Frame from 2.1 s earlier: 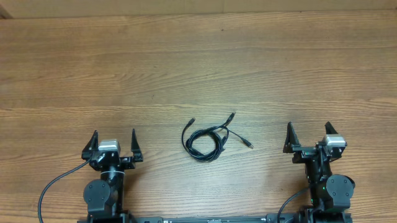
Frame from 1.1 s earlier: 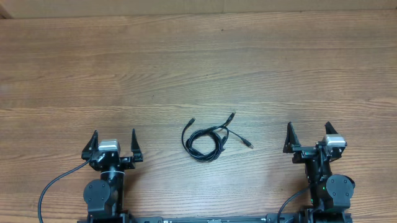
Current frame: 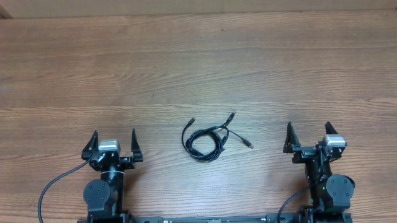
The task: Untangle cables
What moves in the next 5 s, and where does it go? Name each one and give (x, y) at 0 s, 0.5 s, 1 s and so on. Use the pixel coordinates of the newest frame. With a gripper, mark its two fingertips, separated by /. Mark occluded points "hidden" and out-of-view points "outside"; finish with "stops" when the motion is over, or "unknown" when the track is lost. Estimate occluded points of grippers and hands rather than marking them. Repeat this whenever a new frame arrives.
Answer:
black coiled cable bundle: (210, 140) (210, 140) (210, 140) (210, 140) (210, 140) (210, 140) (210, 140) (210, 140) (211, 138) (210, 133) (205, 123)
robot's left gripper: (99, 132)/(133, 130) (99, 131)/(133, 129) (98, 132)/(133, 131) (111, 114)/(145, 119) (140, 109)/(164, 108) (158, 133)/(181, 122) (174, 144)/(194, 131) (183, 153)/(199, 141) (186, 151)/(200, 147) (183, 123)/(184, 122) (182, 132)/(198, 120)

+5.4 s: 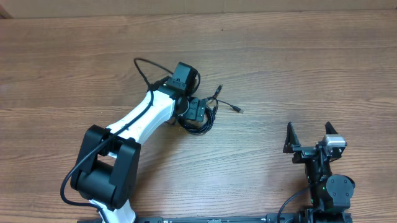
black coiled cable bundle: (202, 115) (202, 115) (202, 115) (202, 114) (205, 114) (208, 114) (208, 116) (207, 122) stops
robot's left gripper: (173, 108)/(200, 113) (186, 90)/(201, 106) (190, 92)/(201, 107) (197, 108)/(197, 109) (194, 111)/(194, 111) (205, 116)/(206, 116) (193, 114)/(205, 116) (193, 110)/(206, 117) (197, 101)/(207, 108) (196, 99)/(208, 105) (206, 108)/(207, 109)
robot's right gripper: (291, 124)/(325, 123) (291, 124)/(325, 123) (291, 124)/(325, 123) (291, 124)/(325, 123) (291, 124)/(325, 123) (279, 127)/(294, 127) (263, 141)/(276, 141) (254, 144)/(267, 143) (254, 139)/(270, 144) stops

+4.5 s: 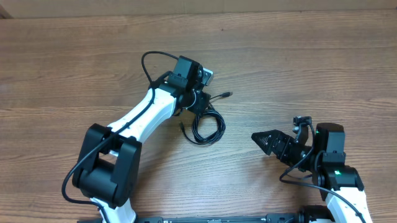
black coiled cable bundle: (207, 122) (208, 123) (211, 123) (226, 112) (230, 115) (226, 117) (221, 119) (225, 120) (225, 121) (226, 121) (225, 116)
robot's left gripper: (196, 99)/(208, 105) (206, 108)/(207, 109) (209, 105)/(209, 105) (224, 97)/(224, 97) (229, 94)/(229, 94) (218, 88)/(218, 88) (208, 96)/(208, 96) (203, 99)/(225, 103) (182, 113)/(206, 110) (206, 124)/(224, 122) (217, 115)/(218, 115)
robot's right gripper: (253, 137)/(269, 145) (253, 137)/(269, 145) (252, 137)/(268, 145) (241, 127)/(253, 131) (237, 132)/(238, 132) (234, 138)/(234, 138) (231, 131)/(231, 131) (230, 127)/(230, 126) (231, 123)/(232, 123) (232, 120)/(232, 120) (233, 124)/(233, 124)

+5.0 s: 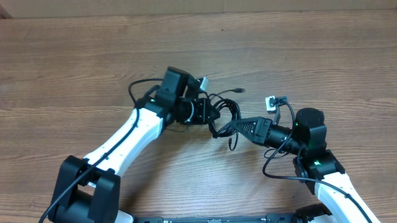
black coiled cable bundle: (225, 116) (227, 113) (229, 111) (230, 111) (226, 111) (225, 111) (231, 110) (234, 110) (235, 110) (236, 110) (233, 116)
robot's left gripper: (217, 115)/(218, 115) (219, 110)/(219, 110) (224, 109)/(224, 109) (213, 101)/(213, 101) (207, 103)/(207, 103) (215, 108)/(215, 108) (224, 107)/(224, 107) (231, 109)/(232, 109) (235, 110)/(235, 110) (231, 104)/(231, 104) (223, 108)/(225, 107)
robot's right gripper: (233, 124)/(233, 124) (241, 122)/(242, 122) (235, 114)/(236, 114) (238, 126)/(245, 129) (234, 134)/(241, 137) (234, 124)/(239, 127) (231, 124)/(237, 128) (232, 125)/(235, 128) (235, 128)/(235, 128) (228, 121)/(228, 121) (221, 125)/(221, 125)

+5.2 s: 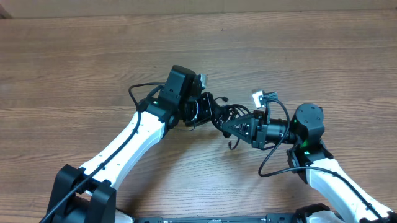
black coiled cable bundle: (231, 120) (224, 121) (222, 107) (221, 105) (221, 118) (220, 115) (219, 113) (219, 111) (216, 106) (205, 120) (199, 132)
robot's left gripper: (219, 113)/(221, 112) (216, 122)/(216, 122) (208, 92)/(208, 92) (208, 98)/(208, 98) (216, 105)/(216, 105) (225, 103)/(225, 103) (219, 97)/(219, 97) (208, 104)/(208, 104) (208, 90)/(208, 89) (191, 101)/(196, 95) (175, 124)/(189, 111)
robot's right gripper: (224, 125)/(224, 125) (230, 115)/(230, 115) (238, 119)/(238, 119) (236, 119)/(242, 119) (229, 121)/(238, 118) (231, 120)/(231, 119) (218, 131)/(218, 131) (232, 124)/(232, 124) (240, 125)/(242, 126) (238, 124)/(248, 130) (237, 125)/(249, 132)

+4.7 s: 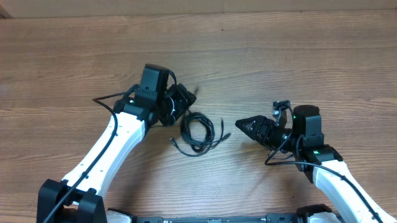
black coiled cable bundle: (198, 132) (199, 132) (199, 131) (199, 131) (200, 129) (202, 124) (204, 118) (207, 115) (211, 116) (216, 117) (224, 118)
robot's left gripper: (182, 111)/(195, 98) (177, 128)/(189, 119) (179, 136)/(184, 132) (180, 133)/(184, 129) (183, 136)/(186, 134) (187, 136)/(187, 136) (188, 109)/(188, 109) (189, 110)/(189, 110) (196, 114)/(196, 114) (200, 115)/(200, 115) (214, 90)/(214, 90)
robot's right gripper: (237, 124)/(248, 131) (238, 125)/(250, 134) (238, 125)/(251, 134) (238, 125)/(252, 134) (238, 126)/(252, 135) (238, 126)/(252, 135) (232, 135)/(244, 138) (212, 138)/(219, 142) (219, 131)/(222, 136) (217, 135)/(217, 135) (234, 144)/(234, 144)

